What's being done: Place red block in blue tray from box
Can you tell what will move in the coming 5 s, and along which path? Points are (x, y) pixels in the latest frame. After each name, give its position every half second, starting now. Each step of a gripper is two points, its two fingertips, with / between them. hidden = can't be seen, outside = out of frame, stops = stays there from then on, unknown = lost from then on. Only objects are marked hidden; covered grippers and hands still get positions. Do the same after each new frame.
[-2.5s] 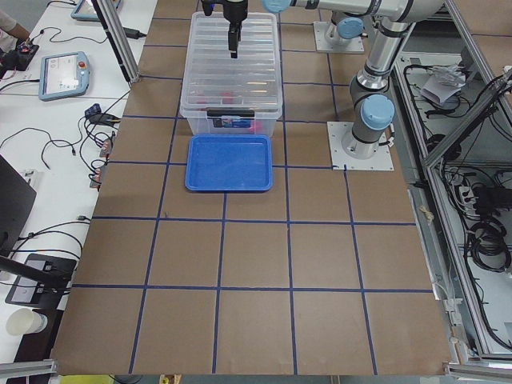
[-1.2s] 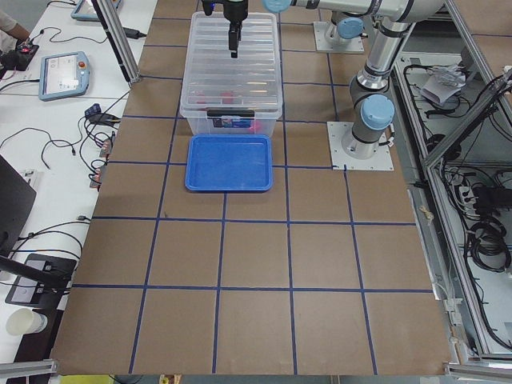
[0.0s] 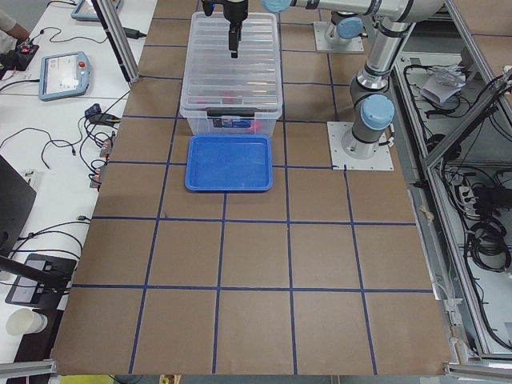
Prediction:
clear plastic box lid: (233, 61) (233, 60) (233, 59) (233, 54) (233, 47) (234, 39) (234, 34) (235, 30) (235, 26) stops
robot's right gripper: (233, 14)/(236, 4) (233, 18)/(236, 8) (232, 17)/(235, 7) (229, 13)/(232, 3) (228, 7)/outside (228, 2)/outside outside outside outside stops

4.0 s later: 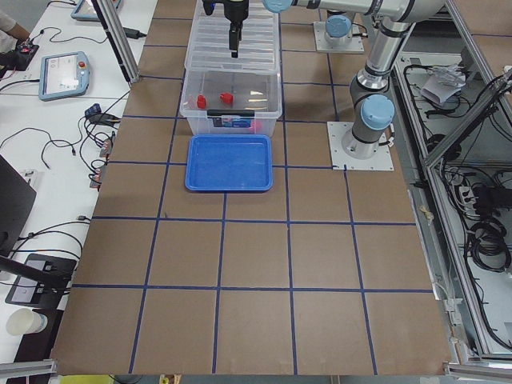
robot's left gripper: (235, 58)/(238, 42) (234, 57)/(237, 42) (230, 62)/(233, 46) (230, 85)/(233, 69) (232, 101)/(235, 86) (229, 107)/(232, 92) (235, 115)/(237, 100) (234, 121)/(236, 106) (233, 126)/(235, 111) (236, 125)/(238, 117) (232, 119)/(233, 113)

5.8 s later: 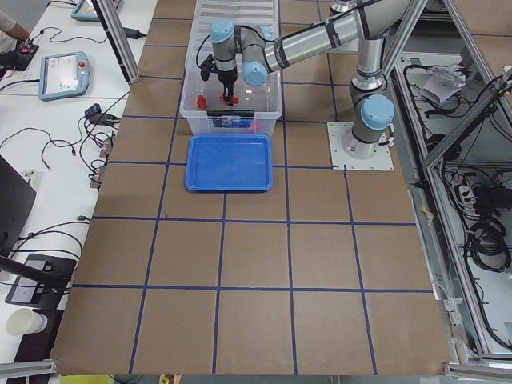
clear plastic box lid: (235, 26) (235, 26) (235, 26) (235, 26) (235, 26) (235, 26) (235, 30) (234, 35) (234, 44) (233, 52) (233, 59)
red block: (231, 100) (230, 102) (230, 131) (230, 160) (230, 164) stops
robot's left gripper: (231, 102)/(232, 96) (228, 105)/(228, 98) (228, 142)/(229, 135) (230, 165)/(231, 158) (227, 169)/(229, 159) (227, 144)/(231, 127) (231, 85)/(236, 69) (235, 61)/(239, 46) (235, 63)/(238, 47) (244, 69)/(246, 52) (242, 69)/(244, 53)
robot's right gripper: outside outside outside outside outside outside outside outside (233, 4)/outside (232, 11)/outside (232, 13)/(235, 2)

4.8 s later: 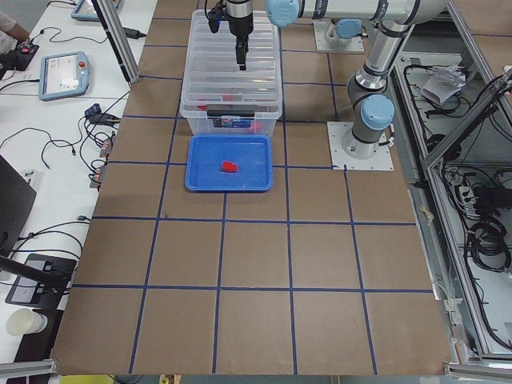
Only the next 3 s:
robot's left gripper: (243, 70)/(245, 53) (241, 69)/(244, 52) (240, 68)/(243, 51) (241, 67)/(243, 51) (238, 65)/(240, 49) (235, 61)/(238, 44) (235, 60)/(239, 44)
robot's right gripper: (232, 13)/(235, 1) (232, 15)/(235, 4) (230, 11)/(233, 0) outside outside outside outside

